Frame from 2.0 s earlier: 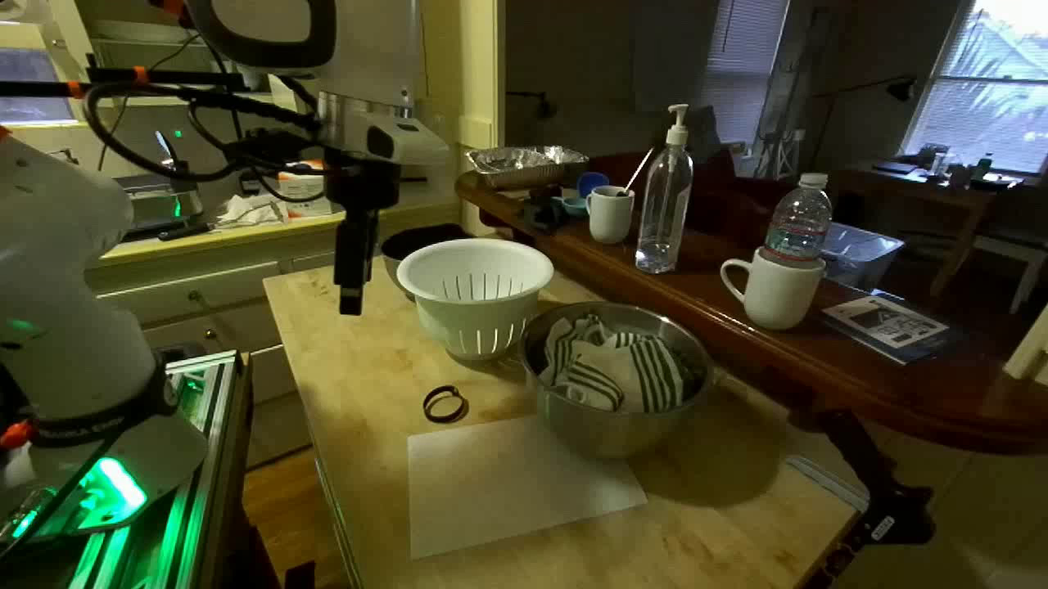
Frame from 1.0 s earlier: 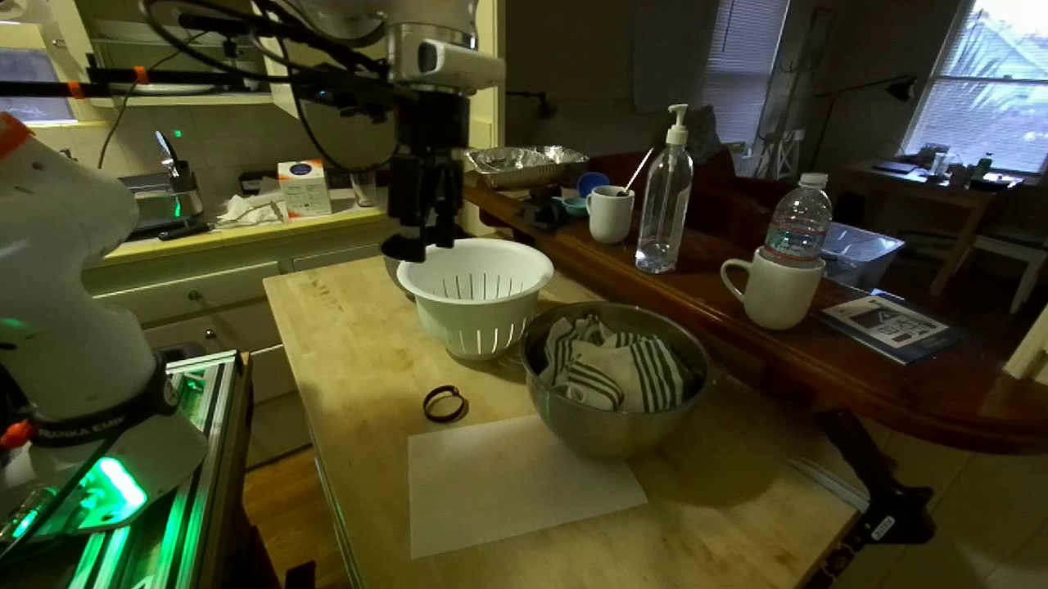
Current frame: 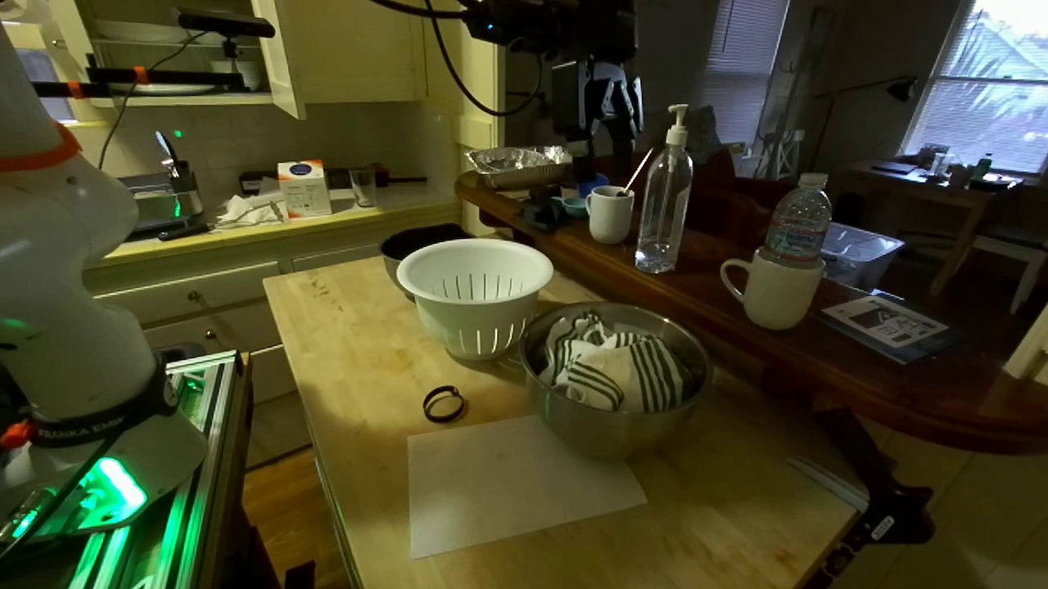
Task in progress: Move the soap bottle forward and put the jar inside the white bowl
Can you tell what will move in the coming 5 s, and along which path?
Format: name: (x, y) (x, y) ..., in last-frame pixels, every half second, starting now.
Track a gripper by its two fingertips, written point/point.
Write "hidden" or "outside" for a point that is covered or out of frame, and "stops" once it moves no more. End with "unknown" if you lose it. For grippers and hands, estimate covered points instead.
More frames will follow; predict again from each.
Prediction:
gripper: (589, 182)/(624, 178) (597, 184)/(639, 178) (704, 186)/(743, 167) (728, 175)/(755, 153) (725, 191)/(751, 168) (720, 227)/(744, 205) (719, 239)/(743, 217) (735, 201)/(761, 177) (753, 168)/(768, 144) (743, 185)/(742, 165) (713, 209)/(720, 187)

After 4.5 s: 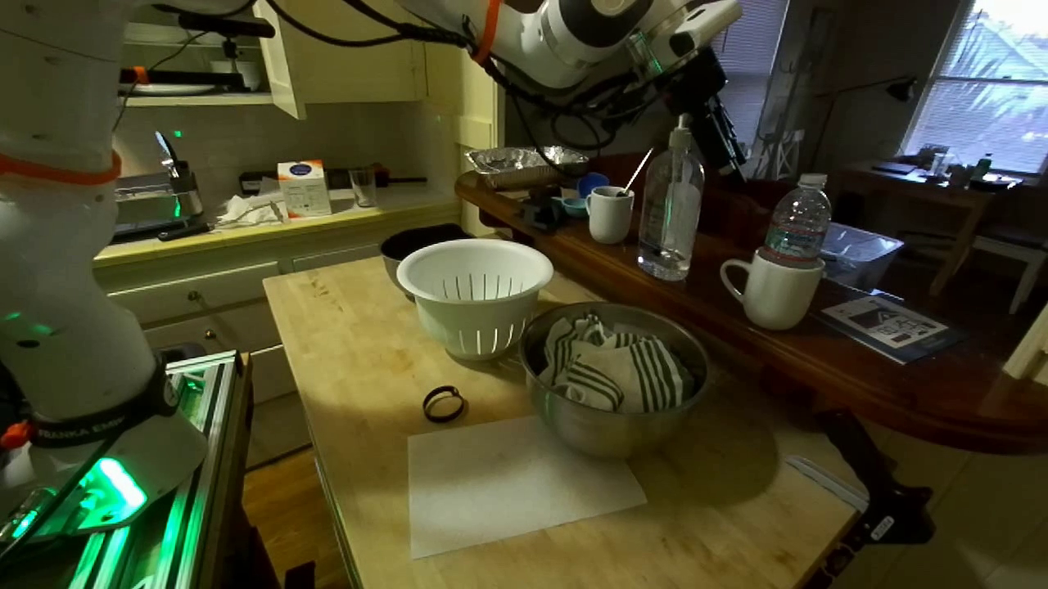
clear pump soap bottle: (671, 206) (667, 208) (662, 211) (658, 205) (657, 200) (664, 200) (667, 202) (670, 203) (674, 204) (685, 206) (695, 207)
gripper: (741, 186)/(740, 166) (713, 210)/(720, 188) (708, 214)/(724, 189) (714, 204)/(728, 176) (735, 197)/(749, 168) (762, 200)/(776, 169) (759, 191)/(763, 159) (761, 174)/(745, 144) (760, 165)/(731, 137) (775, 139)/(736, 117) (798, 127)/(752, 112)

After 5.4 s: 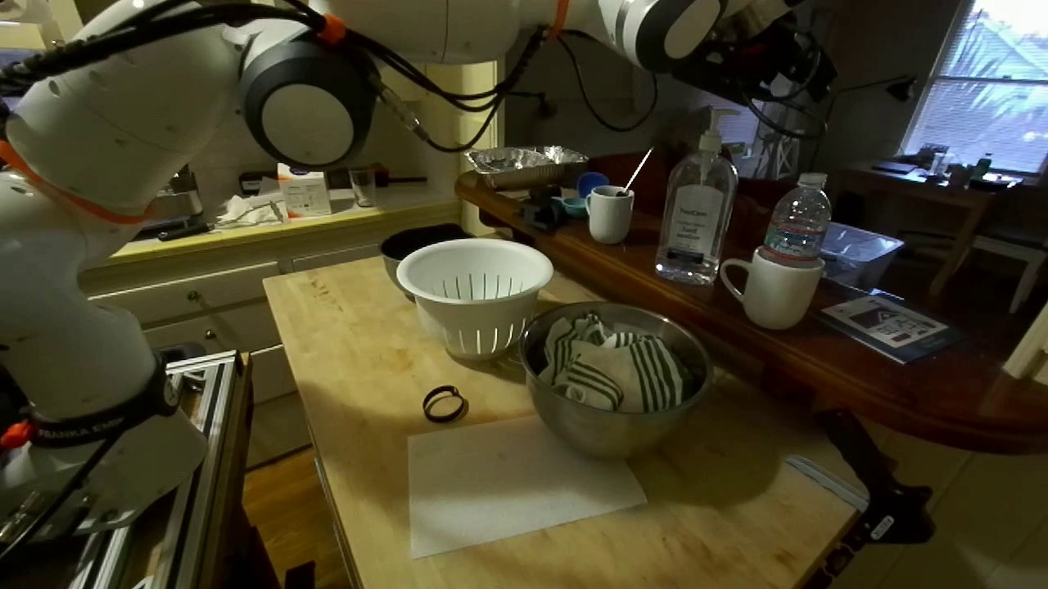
clear pump soap bottle: (698, 208) (698, 208) (698, 208) (698, 208) (698, 208) (698, 208) (698, 208) (698, 208) (698, 208) (700, 208) (713, 190)
gripper: (821, 96)/(774, 82) (799, 47)/(758, 30) (747, 54)/(712, 42) (682, 107)/(656, 105) (661, 135)/(642, 138) (672, 144)/(663, 144) (686, 152)/(691, 150) (695, 153)/(701, 150) (695, 172)/(702, 167) (700, 186)/(709, 180) (707, 188)/(714, 183)

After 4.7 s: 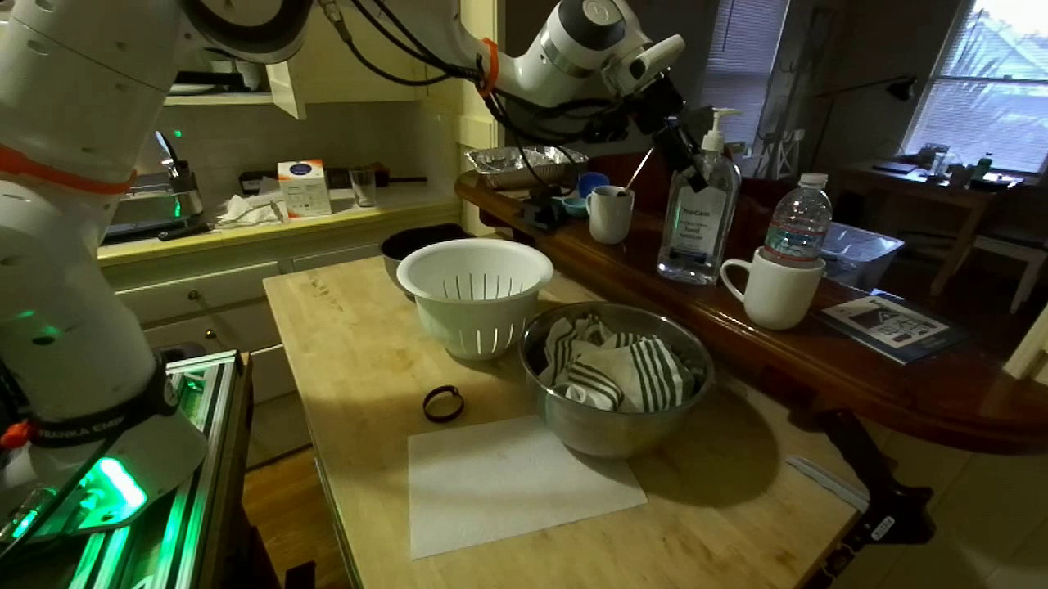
clear pump soap bottle: (701, 208) (719, 181) (737, 152) (743, 126) (727, 157) (718, 168) (711, 179) stops
gripper: (705, 188)/(712, 183) (711, 182)/(717, 176) (744, 131)/(746, 123) (751, 113)/(744, 101) (744, 144)/(729, 135) (737, 147)/(716, 142) (729, 166)/(706, 163) (731, 168)/(705, 165) (742, 145)/(710, 143) (735, 92)/(702, 82) (749, 111)/(717, 108)

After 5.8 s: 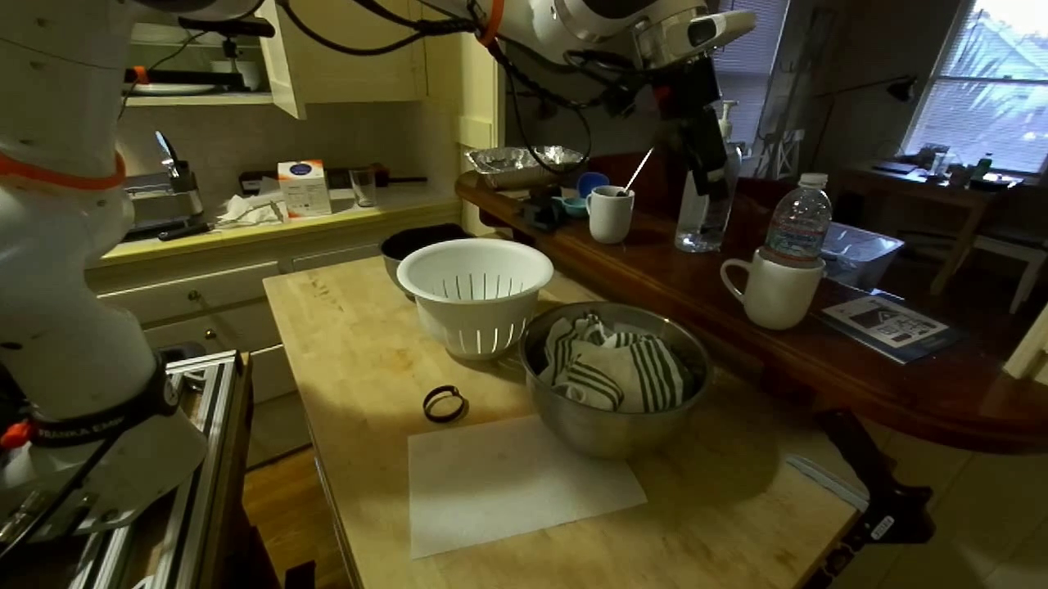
gripper: (722, 200)/(708, 196) (722, 200)/(716, 192) (731, 214)/(739, 200) (721, 220)/(732, 207) (705, 253)/(725, 242) (721, 261)/(742, 248) (740, 263)/(758, 246) (740, 263)/(757, 246) (740, 267)/(752, 248) (731, 272)/(741, 252) (733, 285)/(743, 267)

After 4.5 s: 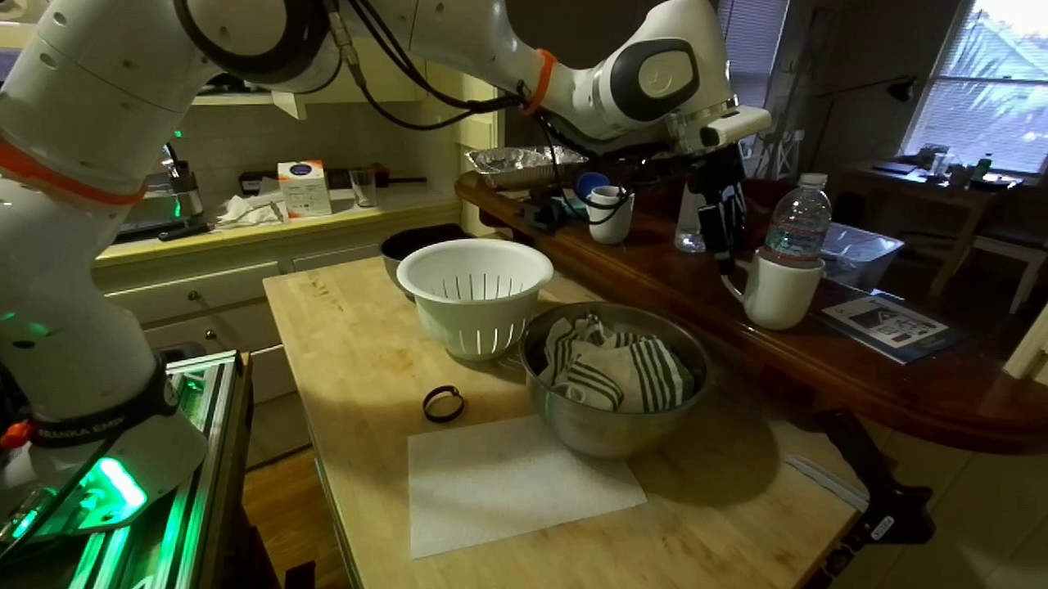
large white mug: (778, 290) (778, 290) (780, 290) (788, 291) (800, 275) (814, 250) (769, 222) (693, 191) (618, 160) (569, 162) (537, 180)
plastic water bottle: (794, 244) (794, 244) (796, 244) (806, 245) (816, 227) (827, 200) (780, 171) (704, 140) (628, 110) (577, 115) (544, 137)
gripper: (731, 274)/(741, 253) (734, 286)/(744, 267) (748, 285)/(755, 270) (753, 281)/(755, 277) (758, 283)/(759, 279) (776, 254)/(777, 250) (752, 239)/(753, 234) (678, 217)/(679, 213) (584, 155)/(585, 154) (544, 155)/(545, 154) (508, 176)/(511, 174)

